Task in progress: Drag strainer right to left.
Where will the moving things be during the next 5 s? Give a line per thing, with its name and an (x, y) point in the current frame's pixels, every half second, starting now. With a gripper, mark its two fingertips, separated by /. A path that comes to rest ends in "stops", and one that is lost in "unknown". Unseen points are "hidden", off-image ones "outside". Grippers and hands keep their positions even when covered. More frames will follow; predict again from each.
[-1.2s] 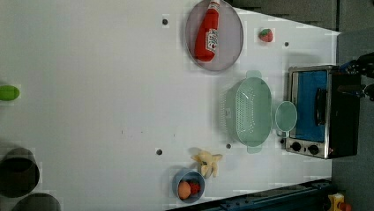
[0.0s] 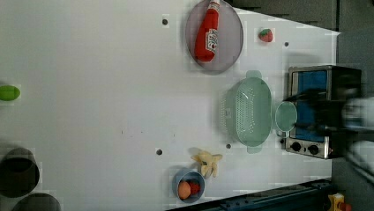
green oval strainer: (250, 112) (250, 112) (249, 112) (241, 113) (235, 112) (228, 113) (217, 116) (201, 123) (188, 122) (175, 120) (159, 121)
black robot gripper: (285, 100)/(293, 125) (260, 99)/(264, 123) (235, 98)/(235, 121) (222, 100)/(224, 125) (218, 101)/(222, 126) (214, 102)/(219, 127) (204, 104)/(208, 130) (186, 111)/(190, 137) (170, 105)/(173, 136) (154, 102)/(158, 135) (136, 105)/(142, 137)

